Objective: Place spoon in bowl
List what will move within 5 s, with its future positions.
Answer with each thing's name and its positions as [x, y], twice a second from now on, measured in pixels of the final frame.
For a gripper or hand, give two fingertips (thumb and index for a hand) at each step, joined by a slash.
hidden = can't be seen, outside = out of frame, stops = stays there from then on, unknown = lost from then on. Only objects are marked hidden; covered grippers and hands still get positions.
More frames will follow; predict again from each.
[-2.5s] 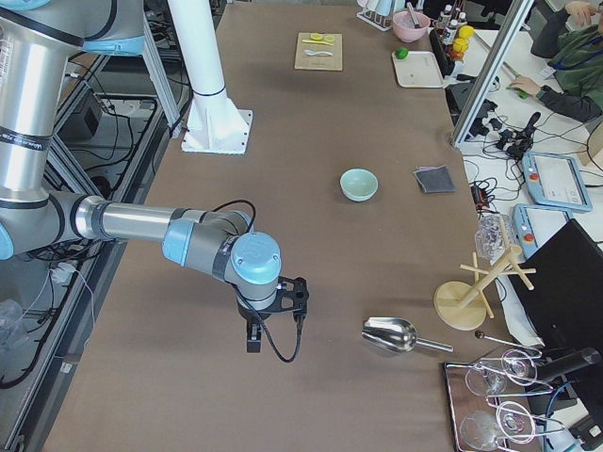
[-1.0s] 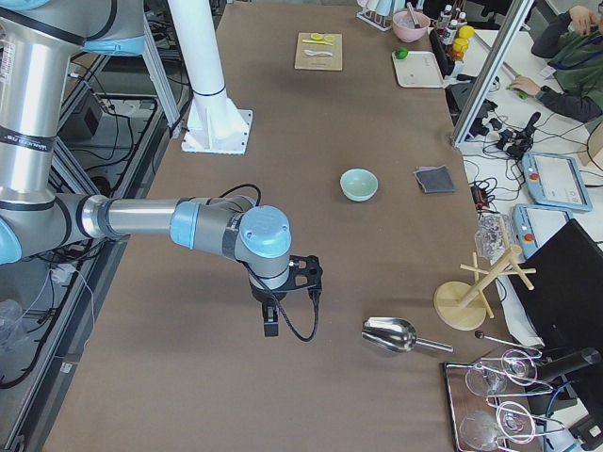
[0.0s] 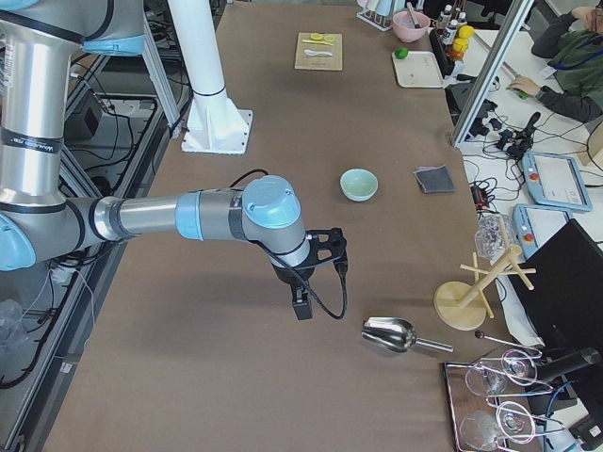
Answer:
mint green bowl: [359, 185] [359, 185] [359, 185] [359, 185] [359, 185] [359, 184] [361, 173] [363, 162] [357, 150] [339, 134] [329, 125]
hand on the right: [597, 14]/[594, 25] [595, 15]/[591, 26] [591, 16]/[587, 29] [588, 17]/[583, 31] [591, 13]/[588, 24] [594, 9]/[593, 18] [591, 10]/[591, 13] [587, 10]/[590, 9] stops
robot's left gripper: outside outside/[345, 3] [350, 1]/[343, 7] [347, 2]/[341, 7] [347, 2]/[340, 7] [347, 2]/[340, 7] [347, 4]/[340, 9] stops
robot's right gripper: [305, 277]/[309, 313] [320, 255]/[319, 288] [341, 218]/[335, 243] [347, 187]/[339, 204] [343, 187]/[339, 197] [350, 186]/[346, 195] [353, 191]/[349, 199] [355, 183]/[355, 184] [348, 151]/[348, 152] [324, 131]/[324, 131] [321, 129]/[320, 131]

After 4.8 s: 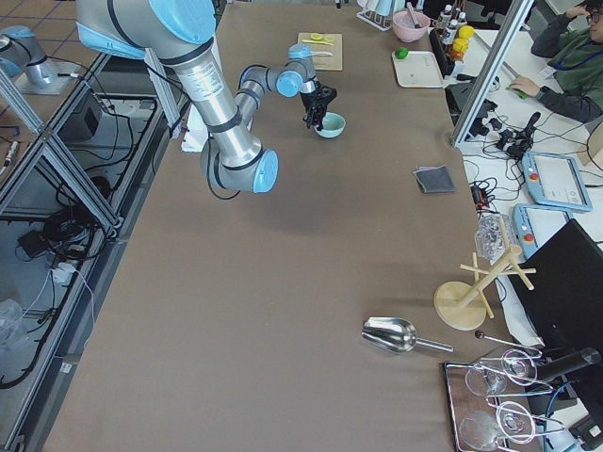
white spoon: [318, 53] hidden hidden hidden [318, 53] [318, 53] [320, 55] [325, 65] [327, 90] [330, 112] [336, 122]
robot's left gripper: [347, 7]/[340, 12] [346, 9]/[339, 14] [338, 24]/[336, 28] [326, 38]/[325, 45] [325, 50]/[324, 56] [327, 56]/[326, 60] [328, 58]/[328, 59] [336, 67]/[336, 68] [338, 98]/[339, 98] [339, 110]/[341, 109] [335, 101]/[341, 98]
robot's right gripper: [321, 130]/[320, 131] [328, 122]/[321, 129] [348, 116]/[339, 132] [351, 152]/[348, 173] [336, 198]/[336, 225] [330, 210]/[331, 238] [330, 210]/[331, 238] [327, 215]/[327, 244] [322, 223]/[321, 251] stops

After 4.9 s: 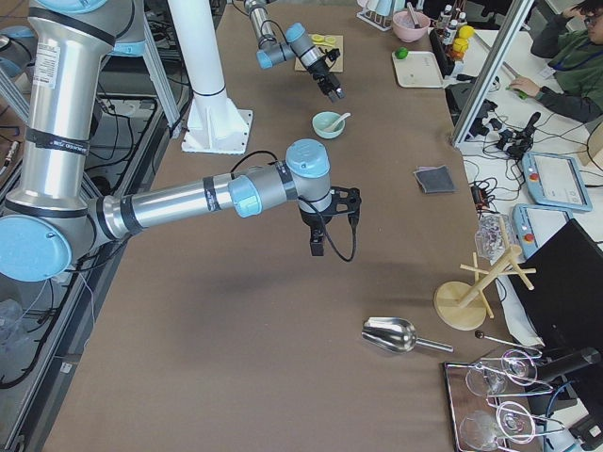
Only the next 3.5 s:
robot's left gripper: [336, 104]/[342, 101] [327, 72]/[329, 73] [332, 25]/[329, 30] outside/[330, 6] outside outside outside outside
robot's right gripper: [322, 224]/[320, 253] [320, 229]/[317, 257] [316, 232]/[313, 261] [314, 234]/[311, 263] [309, 239]/[305, 268] [305, 245]/[299, 274] [297, 253]/[289, 282] [295, 255]/[287, 285]

